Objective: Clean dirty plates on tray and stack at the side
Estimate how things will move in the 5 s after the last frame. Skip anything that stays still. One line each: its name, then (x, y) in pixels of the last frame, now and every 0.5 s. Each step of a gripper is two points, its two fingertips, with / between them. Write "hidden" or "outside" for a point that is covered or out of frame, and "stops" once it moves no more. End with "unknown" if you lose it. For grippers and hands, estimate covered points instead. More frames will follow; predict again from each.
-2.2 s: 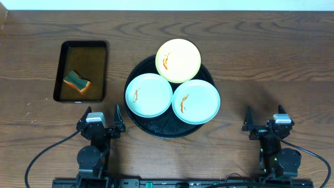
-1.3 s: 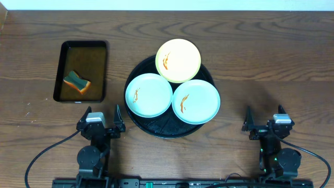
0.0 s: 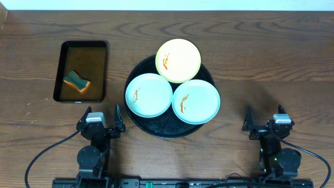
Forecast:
green and orange sponge: (77, 83) (77, 83) (77, 83) (77, 83) (77, 83) (78, 83) (79, 83) (79, 82) (78, 77) (74, 56) (70, 35)
robot's left gripper: (91, 108)/(116, 106) (119, 104)/(136, 109) (108, 105)/(130, 107) (87, 90)/(114, 84) (60, 88)/(80, 68) (72, 82)/(84, 67) (75, 88)/(86, 76) (76, 85)/(80, 81) (67, 62)/(67, 61) (52, 38)/(52, 37) (79, 46)/(79, 46)

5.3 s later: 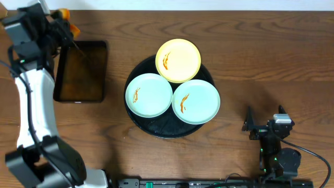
green and orange sponge: (67, 23) (78, 41) (70, 40) (75, 49) (75, 50) (75, 51) (77, 51) (71, 47) (64, 36) (70, 44) (75, 53)
robot's left gripper: (66, 23)/(67, 22) (85, 54)/(86, 54) (60, 26)/(61, 26) (80, 60)/(80, 60) (26, 5)/(27, 5) (75, 63)/(75, 62) (82, 51)/(82, 50) (74, 52)/(73, 51) (63, 29)/(62, 28) (65, 48)/(65, 47) (74, 51)/(74, 50)

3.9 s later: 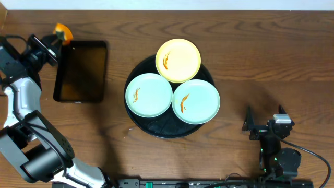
green and orange sponge: (63, 34) (69, 43) (74, 51) (63, 37) (68, 40) (65, 32) (62, 29) (77, 49) (69, 40) (43, 16) (59, 46)
robot's left gripper: (64, 32)/(64, 31) (70, 64)/(70, 63) (67, 36)/(67, 35) (59, 34)/(60, 33) (75, 48)/(76, 48) (44, 10)/(45, 10) (81, 60)/(82, 59) (48, 15)/(49, 15) (54, 24)/(56, 24) (76, 62)/(77, 62) (61, 43)/(62, 42)

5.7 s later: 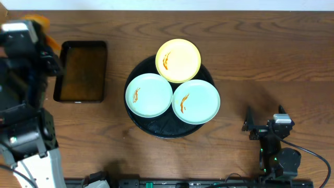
green and orange sponge: (43, 34) (124, 78) (148, 93) (148, 94) (143, 94) stops
robot's left gripper: (48, 37)/(50, 37) (131, 78)/(132, 77) (149, 90)/(150, 90) (142, 91)/(155, 88) (138, 81)/(153, 78) (118, 84)/(137, 80) (106, 88)/(127, 81) (105, 91)/(127, 85) stops
robot's right gripper: (248, 107)/(278, 107) (248, 107)/(278, 107) (248, 107)/(278, 107) (248, 107)/(278, 107) (248, 107)/(278, 107) (253, 104)/(288, 98) (228, 79)/(247, 59) (196, 53)/(202, 54) (167, 78)/(173, 78) (167, 81)/(171, 80) (167, 87)/(171, 86)

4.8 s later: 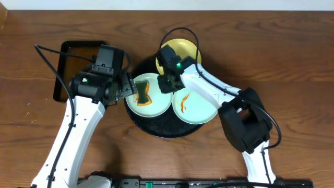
robot's left gripper: (106, 91)/(128, 85) (106, 91)/(128, 85) (106, 91)/(128, 85) (106, 91)/(128, 85) (107, 90)/(129, 84) (125, 93)/(143, 88) (136, 92)/(155, 88) (137, 93)/(153, 90) (139, 94)/(151, 92) (142, 97)/(148, 96) (140, 95)/(151, 93)
robot's right gripper: (166, 87)/(169, 86) (166, 86)/(169, 85) (167, 83)/(174, 81) (168, 86)/(174, 85) (170, 88)/(171, 87) stops

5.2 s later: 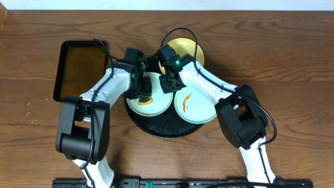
green and orange sponge: (145, 94) (150, 93) (153, 89) (143, 95) (137, 94) (147, 87) (142, 91) (131, 93) (139, 89) (145, 98) (133, 100)
robot's left gripper: (141, 95)/(149, 93) (150, 93)/(151, 93) (151, 89)/(152, 89) (139, 96)/(140, 96) (131, 94)/(132, 93) (148, 88)/(149, 88) (131, 92)/(132, 92) (120, 91)/(121, 91) (141, 89)/(142, 89) (142, 99)/(142, 99) (123, 96)/(124, 96)

